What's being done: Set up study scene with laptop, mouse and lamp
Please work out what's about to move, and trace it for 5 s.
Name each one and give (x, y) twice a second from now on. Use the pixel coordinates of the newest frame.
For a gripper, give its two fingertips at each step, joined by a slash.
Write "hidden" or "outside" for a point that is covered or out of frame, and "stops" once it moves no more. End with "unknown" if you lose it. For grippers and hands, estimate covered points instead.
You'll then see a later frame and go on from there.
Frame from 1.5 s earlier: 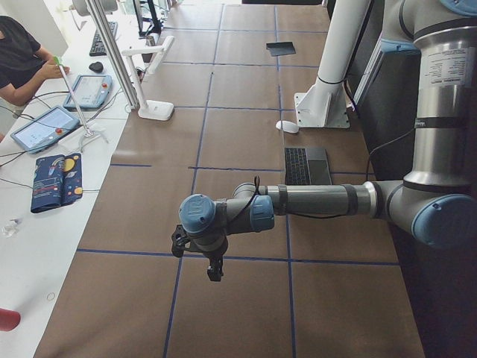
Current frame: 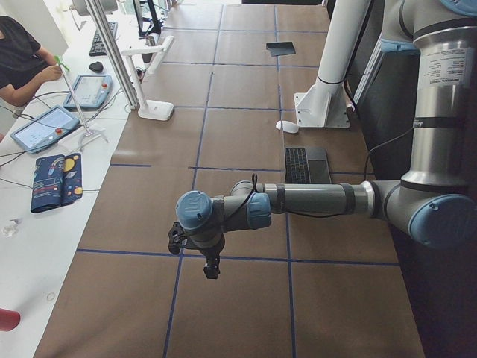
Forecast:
robot's left gripper: (217, 271)/(220, 243) (212, 255)/(214, 227) (227, 217)/(222, 192) (251, 186)/(239, 165) (270, 158)/(253, 142) (277, 146)/(257, 135) (287, 144)/(267, 136) (293, 144)/(272, 138) (296, 146)/(274, 140) (301, 146)/(280, 141) (300, 147)/(280, 143)

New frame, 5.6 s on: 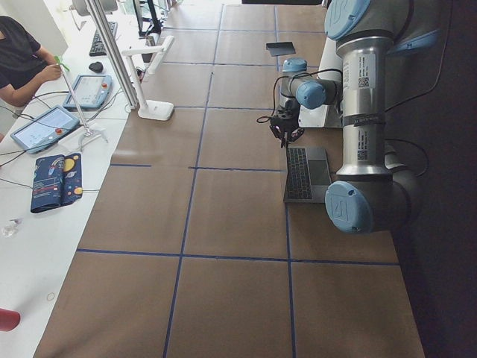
grey laptop: (301, 170) (277, 165) (252, 160) (233, 152) (225, 138) (217, 123) (213, 111) (219, 108) stops
robot's left gripper: (288, 148)/(280, 147) (272, 146)/(270, 146) (248, 136)/(246, 136) (218, 123)/(216, 123) (199, 108)/(198, 108) (191, 94)/(190, 93) (204, 87)/(202, 87) (206, 84)/(205, 84) (205, 83)/(204, 82) (205, 82)/(204, 82) (214, 82)/(197, 78)

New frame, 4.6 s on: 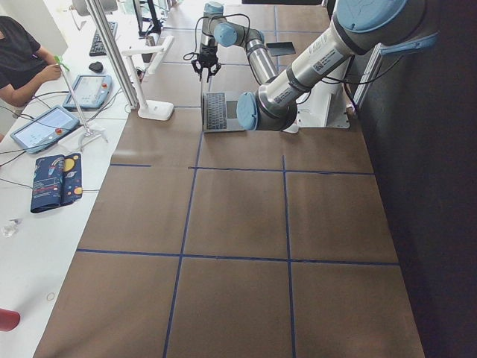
robot's left gripper: (206, 82)/(203, 82) (216, 81)/(198, 77) (224, 83)/(206, 76) (240, 88)/(225, 77) (251, 98)/(240, 84) (256, 96)/(246, 82) (258, 96)/(249, 82) stops
robot's right gripper: outside outside outside outside (238, 8)/(239, 4) (252, 18)/(252, 15) (263, 32)/(263, 28) (273, 39)/(271, 34) (280, 44)/(279, 38) (283, 45)/(282, 40) (283, 46)/(282, 42)

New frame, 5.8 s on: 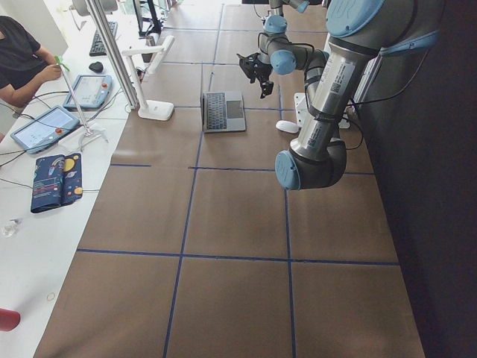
black mouse pad: hidden hidden (259, 57) (243, 70) (234, 77) (230, 80) stops
robot's left gripper: (262, 98)/(252, 84) (262, 98)/(252, 84) (261, 99)/(252, 85) (261, 100)/(251, 86) (259, 101)/(250, 88) (259, 102)/(249, 88) (261, 106)/(252, 93) (275, 118)/(270, 105) (289, 127)/(287, 115) (289, 130)/(287, 117) (288, 131)/(287, 119)
robot's right gripper: (282, 45)/(282, 44) (275, 46)/(275, 46) (263, 52)/(262, 52) (247, 66)/(247, 66) (234, 73)/(234, 73) (233, 73)/(233, 73) (232, 71)/(230, 67) (228, 58)/(229, 53) (225, 41)/(226, 34) (223, 28)/(223, 20) (222, 25)/(222, 17)

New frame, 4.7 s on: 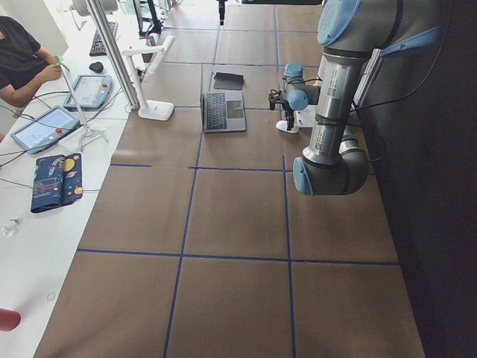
white mouse: (288, 127) (288, 127) (288, 127) (287, 126) (287, 126) (278, 119) (268, 109) (256, 96) (245, 82) (235, 72) (230, 76)
robot's left gripper: (289, 130)/(287, 118) (288, 131)/(286, 119) (288, 132)/(286, 120) (287, 133)/(285, 121) (285, 131)/(284, 122) (280, 127)/(278, 118) (266, 113)/(264, 104) (254, 96)/(252, 87) (243, 80)/(241, 72) (234, 76)/(232, 68) (229, 81)/(228, 73)
robot's right gripper: (223, 26)/(222, 18) (222, 25)/(222, 17) (222, 25)/(222, 17) (222, 25)/(222, 17) (222, 25)/(222, 17) (222, 24)/(222, 16) (222, 21)/(221, 14) (226, 12)/(225, 5) (232, 2)/outside (235, 1)/outside (236, 1)/outside

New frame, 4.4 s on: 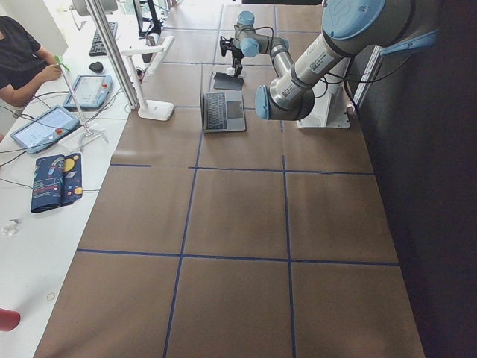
white mouse: (236, 72) (231, 75) (228, 78) (227, 80) (227, 81) (227, 81) (227, 81) hidden hidden (227, 81) (227, 81)
robot's left gripper: (235, 77)/(234, 69) (230, 80)/(228, 72) (228, 83)/(226, 75) (228, 82)/(226, 71) (226, 79)/(224, 67) (230, 86)/(228, 74) (241, 101)/(240, 87) (234, 123)/(236, 108) (216, 163)/(223, 146) (200, 220)/(210, 199) (205, 265)/(214, 239)
robot's right gripper: (235, 1)/outside (236, 1)/outside (235, 1)/outside (235, 1)/outside outside outside outside (237, 0)/outside outside outside outside

